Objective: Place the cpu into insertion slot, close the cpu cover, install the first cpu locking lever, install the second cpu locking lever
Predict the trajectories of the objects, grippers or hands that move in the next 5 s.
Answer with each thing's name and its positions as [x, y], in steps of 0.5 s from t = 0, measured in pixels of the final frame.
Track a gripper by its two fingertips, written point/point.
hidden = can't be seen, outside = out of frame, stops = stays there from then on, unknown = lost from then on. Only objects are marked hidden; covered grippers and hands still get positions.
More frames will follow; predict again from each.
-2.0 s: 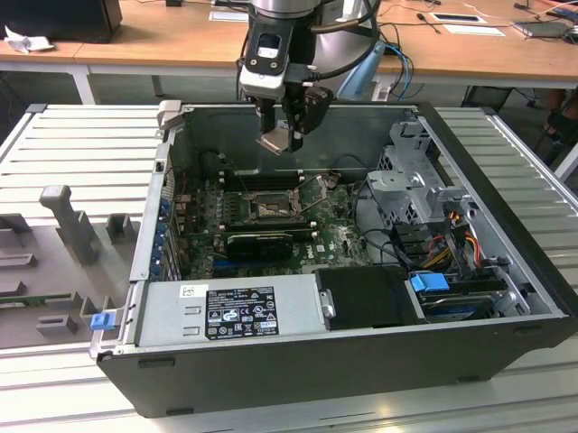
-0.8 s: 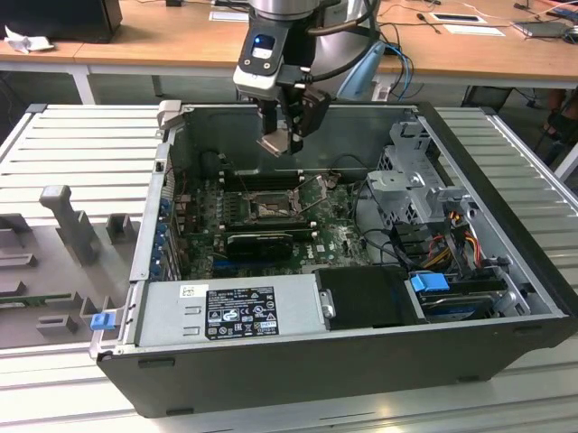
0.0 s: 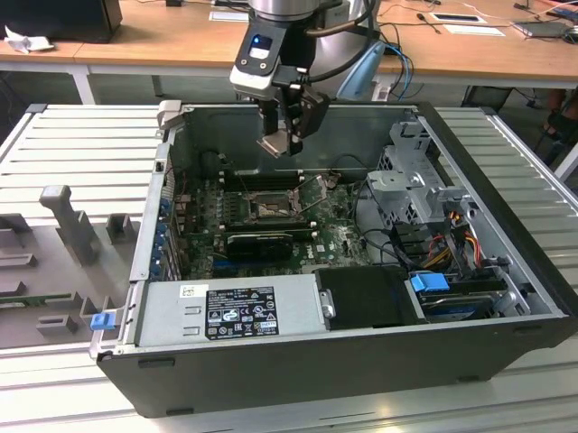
silver square CPU: [276, 143] [276, 143] [276, 144] [276, 145] [276, 146] [275, 148] [275, 151] [275, 153] [275, 156] [274, 160] [274, 164]
gripper: [293, 154]/[273, 138] [292, 155]/[274, 139] [292, 155]/[274, 139] [292, 156]/[275, 139] [292, 156]/[275, 139] [291, 160]/[276, 143] [290, 163]/[275, 146] [289, 165]/[275, 148] [288, 168]/[276, 150] [287, 171]/[277, 152] [287, 174]/[277, 155]

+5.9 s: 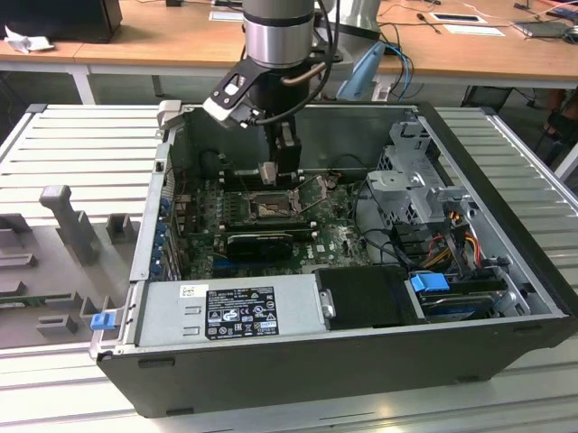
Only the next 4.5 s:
silver square CPU: [274, 172] [273, 177] [273, 182] [272, 187] [272, 192] [272, 195] [272, 198] [272, 200] stops
gripper: [283, 186]/[277, 167] [282, 190]/[278, 171] [279, 197]/[276, 177] [279, 201]/[275, 182] [278, 205]/[275, 186] [278, 207]/[274, 188] [278, 210]/[274, 192] stops

